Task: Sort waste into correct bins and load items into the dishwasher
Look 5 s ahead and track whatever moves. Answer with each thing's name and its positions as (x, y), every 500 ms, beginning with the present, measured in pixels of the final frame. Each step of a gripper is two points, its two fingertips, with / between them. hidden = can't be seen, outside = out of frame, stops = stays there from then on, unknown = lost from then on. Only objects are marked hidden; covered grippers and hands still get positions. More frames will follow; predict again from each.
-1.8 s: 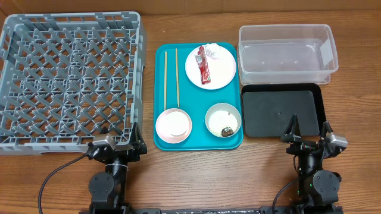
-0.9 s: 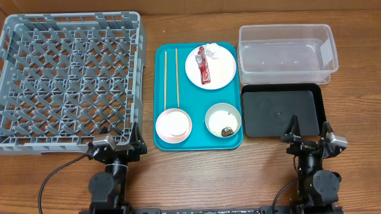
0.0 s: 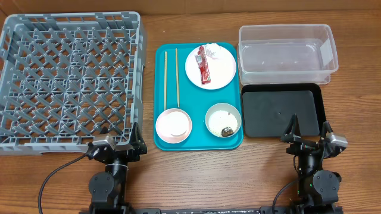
red snack wrapper: (203, 65) (203, 65) (203, 65) (203, 65) (203, 65) (203, 65) (203, 65) (204, 65) (204, 65) (205, 64) (212, 45)
robot's left gripper: (107, 128)/(135, 123) (106, 127)/(135, 123) (104, 115)/(136, 118) (103, 87)/(138, 88) (113, 80)/(146, 76) (122, 94)/(152, 86) (130, 93)/(161, 95) (111, 103)/(148, 113) stops
robot's right gripper: (294, 115)/(324, 122) (292, 116)/(322, 122) (273, 121)/(302, 118) (264, 85)/(293, 86) (234, 54)/(259, 50) (193, 71)/(216, 66) (202, 72)/(210, 70) (207, 63)/(207, 63) (205, 53)/(224, 50) (201, 73)/(217, 71) (210, 67)/(210, 67)

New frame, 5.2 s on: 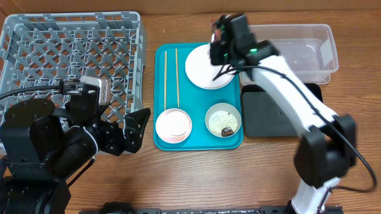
red snack wrapper: (215, 36) (267, 50) (266, 61) (266, 61) (266, 61) (266, 61) hidden hidden (261, 64) stops
crumpled white napkin: hidden (215, 51) (215, 51) hidden hidden hidden (240, 27) hidden (253, 46) stops
robot's right gripper: (220, 48)/(220, 48) (261, 52)/(270, 56) (220, 44)/(236, 44) (206, 48)/(222, 43) (211, 57)/(223, 53) (218, 60)/(218, 60) (236, 38)/(236, 38) (249, 56)/(266, 61) (237, 71)/(257, 73) (188, 108)/(208, 102) (189, 121)/(201, 118)

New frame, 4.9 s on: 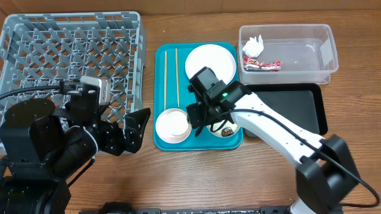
white cup: (176, 123) (176, 123) (179, 124) (181, 124) (189, 90) (192, 87) (190, 85) (182, 89) (145, 93) (88, 110) (81, 126)
robot's left gripper: (111, 102)/(148, 111) (111, 102)/(148, 111) (109, 98)/(147, 108) (109, 87)/(147, 93) (154, 80)/(177, 83) (174, 81)/(183, 93) (180, 84)/(186, 96) (181, 87)/(186, 95) (142, 90)/(154, 87) (63, 124)/(77, 106) (65, 141)/(80, 120)
robot's right gripper: (189, 122)/(202, 118) (186, 121)/(197, 118) (188, 121)/(192, 120) (192, 121)/(192, 121) (203, 85)/(203, 85) (202, 79)/(202, 79) (196, 77)/(196, 77) (191, 78)/(190, 76) (206, 84)/(210, 85) (199, 103)/(207, 101) (201, 103)/(208, 101)

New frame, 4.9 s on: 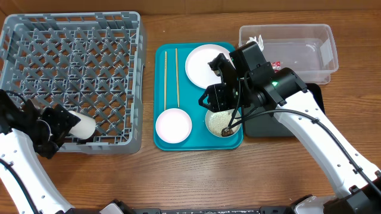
white cup: (80, 125) (83, 131) (84, 132) (85, 132) hidden (85, 132) stops
grey bowl: (223, 120) (223, 120) (223, 120) (223, 120) (224, 120) (227, 121) (233, 109) (254, 104) (263, 100) (268, 97) (267, 97)
white rice: (223, 122) (223, 122) (223, 122) (223, 122) (224, 123) (227, 123) (234, 111) (265, 111) (274, 115) stops
brown food scrap: (227, 131) (227, 131) (227, 131) (227, 131) (228, 132) (230, 132) (236, 118) (262, 113) (276, 115) (285, 119) (286, 120)
robot's left gripper: (64, 141)/(79, 119) (71, 136)/(85, 115) (109, 92)/(134, 91) (120, 84)/(149, 93) (111, 85)/(147, 101) (113, 84)/(149, 98) (118, 87)/(151, 97) (118, 89)/(151, 99) stops
robot's right gripper: (201, 103)/(208, 101) (200, 103)/(208, 101) (201, 92)/(225, 89) (205, 110)/(218, 109) (207, 122)/(211, 122) (212, 121)/(212, 121) (216, 102)/(216, 102) (253, 93)/(253, 93) (267, 92)/(267, 92) stops

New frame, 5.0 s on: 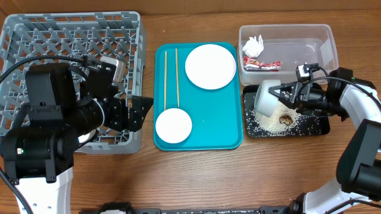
grey bowl: (267, 97) (269, 103) (254, 108) (223, 126) (221, 121) (223, 119) stops
robot's left gripper: (118, 91)/(151, 101) (119, 91)/(151, 101) (119, 91)/(151, 101) (118, 90)/(151, 101) (118, 90)/(151, 101) (99, 105)/(135, 103) (62, 142)/(96, 120) (64, 138)/(86, 123) (71, 144)/(94, 131) (74, 143)/(90, 134) (69, 138)/(86, 128)
robot's right gripper: (269, 91)/(269, 91) (269, 96)/(269, 96) (259, 97)/(259, 97) (206, 135)/(206, 135) (205, 125)/(215, 122) (194, 103)/(200, 101) (193, 106)/(198, 104) stops

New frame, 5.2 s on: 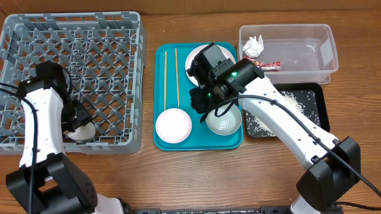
small pink dish: (173, 125) (173, 125) (173, 125) (173, 125) (173, 125) (173, 125) (173, 125) (173, 125) (176, 125) (180, 125) (185, 125)
robot's left gripper: (65, 136)/(84, 125) (64, 138)/(91, 120) (69, 128)/(89, 116) (71, 132)/(96, 117) (72, 122)/(99, 105) (76, 102)/(103, 87) (107, 81)/(144, 86) (141, 94)/(167, 96) (148, 113)/(170, 112) (150, 127)/(165, 127) (168, 122)/(181, 121)
robot's right gripper: (193, 107)/(199, 105) (194, 108)/(200, 106) (194, 108)/(200, 106) (194, 108)/(200, 106) (194, 108)/(200, 106) (195, 109)/(200, 107) (206, 97)/(218, 97) (224, 95)/(236, 97) (234, 92)/(249, 96) stops

